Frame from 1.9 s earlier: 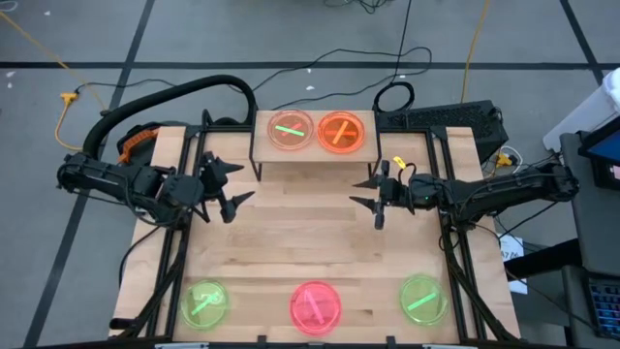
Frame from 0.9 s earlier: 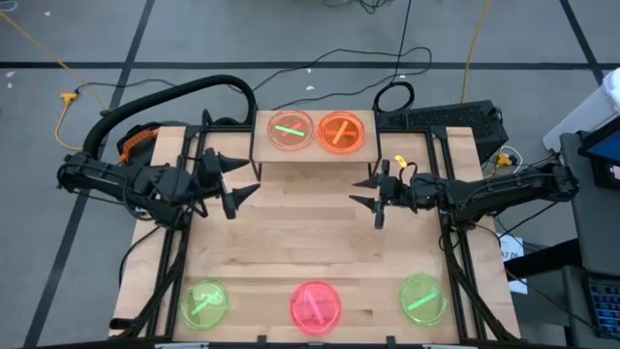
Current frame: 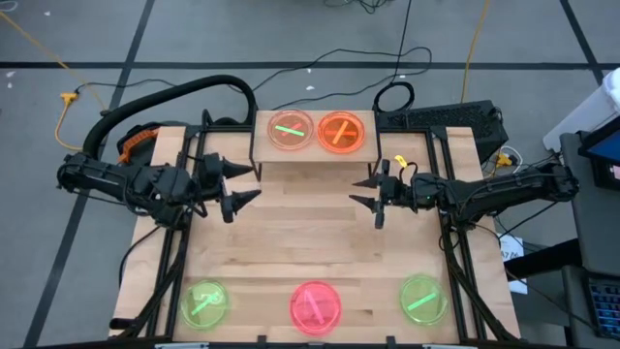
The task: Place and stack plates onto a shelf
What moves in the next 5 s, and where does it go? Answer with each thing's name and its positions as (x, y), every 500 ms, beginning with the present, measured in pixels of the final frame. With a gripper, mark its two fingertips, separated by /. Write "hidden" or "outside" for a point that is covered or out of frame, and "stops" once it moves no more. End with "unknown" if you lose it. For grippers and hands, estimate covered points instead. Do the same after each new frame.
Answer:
robot's left gripper: (254, 168)/(261, 191) (264, 178)/(271, 203) (265, 181)/(271, 206) (271, 212)/(270, 239) (268, 225)/(267, 252) (247, 229)/(248, 253) (236, 245)/(232, 271) (232, 254)/(226, 280) (222, 260)/(216, 286) (226, 273)/(220, 298) (211, 274)/(206, 298)

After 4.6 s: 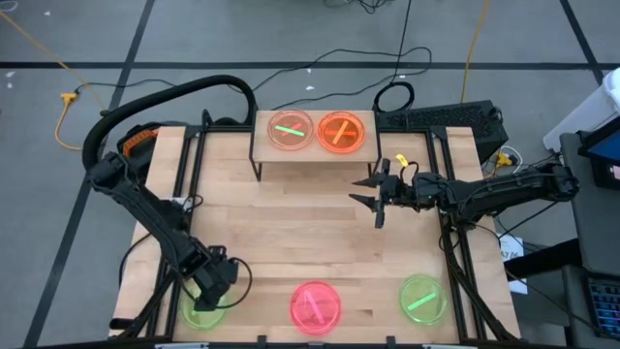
translucent green plate: (204, 304) (205, 306) (206, 308) (230, 288) (263, 249) (268, 180) (286, 149) (286, 135) (286, 120) stops
robot's left gripper: (224, 276)/(218, 301) (210, 275)/(206, 296) (211, 283)/(210, 287) (228, 271)/(228, 271) (245, 234)/(245, 234) (247, 176)/(247, 176) (262, 148)/(262, 148) (267, 121)/(267, 121) (261, 119)/(261, 119) (266, 125)/(266, 125) (267, 122)/(267, 122)
robot's right gripper: (349, 194)/(350, 184) (349, 194)/(350, 184) (349, 194)/(350, 184) (349, 194)/(350, 184) (349, 194)/(351, 184) (349, 193)/(351, 182) (349, 192)/(351, 181) (349, 192)/(351, 181) (349, 192)/(351, 181) (349, 191)/(351, 180) (354, 182)/(356, 171)

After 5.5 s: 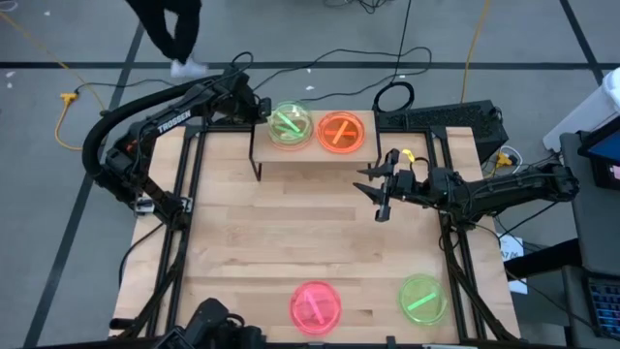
robot's left gripper: (266, 121)/(266, 121) (269, 122)/(270, 122) (267, 126)/(267, 125) (263, 127)/(270, 123) (263, 122)/(270, 118) (263, 126)/(271, 123) (281, 142)/(286, 145) (291, 169)/(291, 171) (286, 202)/(284, 204) (287, 212)/(286, 215) (282, 215)/(281, 218)
robot's right gripper: (354, 182)/(356, 171) (354, 182)/(356, 171) (354, 182)/(356, 171) (354, 182)/(356, 171) (354, 182)/(356, 171) (354, 182)/(356, 171) (354, 182)/(356, 171) (353, 183)/(355, 172) (353, 183)/(355, 172) (352, 201)/(351, 190) (361, 227)/(361, 217)

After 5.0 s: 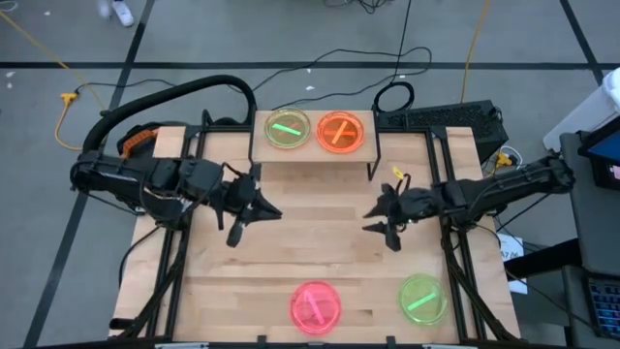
translucent green plate: (423, 300) (423, 300) (423, 300) (403, 291) (383, 283) (367, 275) (366, 268) (365, 262) (363, 257) (361, 254) (367, 241)
robot's right gripper: (361, 227)/(361, 217) (385, 258)/(386, 250) (409, 288)/(408, 278) (411, 280)/(410, 271) (410, 276)/(410, 274) (371, 247)/(371, 245) (362, 240)/(362, 230) (375, 284)/(372, 274) (379, 275)/(377, 266) (378, 273)/(376, 266) (368, 262)/(368, 262)

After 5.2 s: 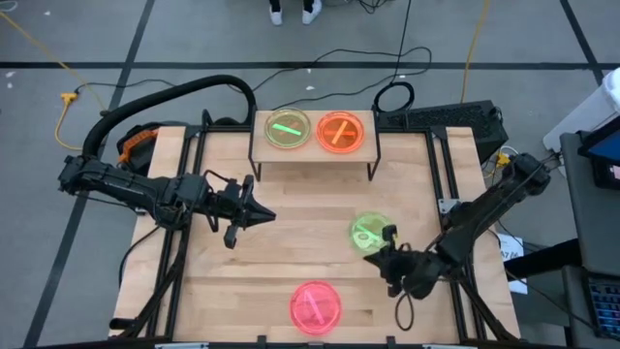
translucent green plate: (371, 234) (371, 234) (370, 231) (369, 228) (370, 223) (360, 220) (342, 204) (341, 166) (340, 129) stops
robot's right gripper: (364, 258)/(364, 258) (374, 259)/(373, 255) (388, 254)/(385, 245) (384, 243)/(383, 240) (381, 239)/(380, 238) (369, 243)/(369, 243) (344, 219)/(344, 219) (343, 151)/(343, 151) (340, 149)/(340, 149) (337, 151)/(337, 143) (339, 152)/(341, 141)

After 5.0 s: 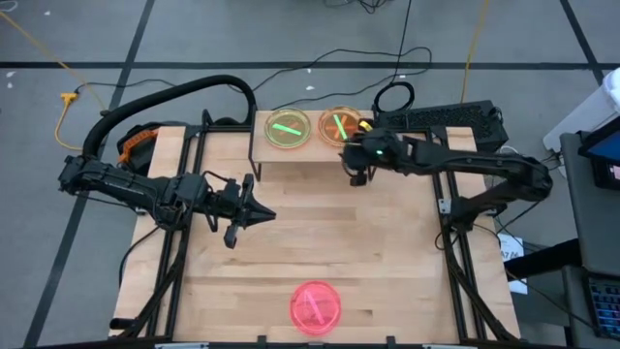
translucent pink plate: (315, 307) (315, 307) (315, 307) (315, 307) (315, 307) (315, 307) (317, 310) (322, 310) (326, 310) (322, 302) (305, 251)
robot's left gripper: (276, 215)/(275, 218) (281, 230)/(281, 233) (291, 262)/(291, 264) (299, 274)/(299, 276) (299, 283)/(299, 293) (298, 279)/(300, 292) (294, 278)/(298, 288) (306, 297)/(309, 308) (311, 291)/(312, 294) (313, 286)/(313, 286) (292, 239)/(292, 239)
robot's right gripper: (339, 152)/(341, 141) (356, 196)/(357, 185) (364, 221)/(365, 210) (361, 219)/(361, 208) stops

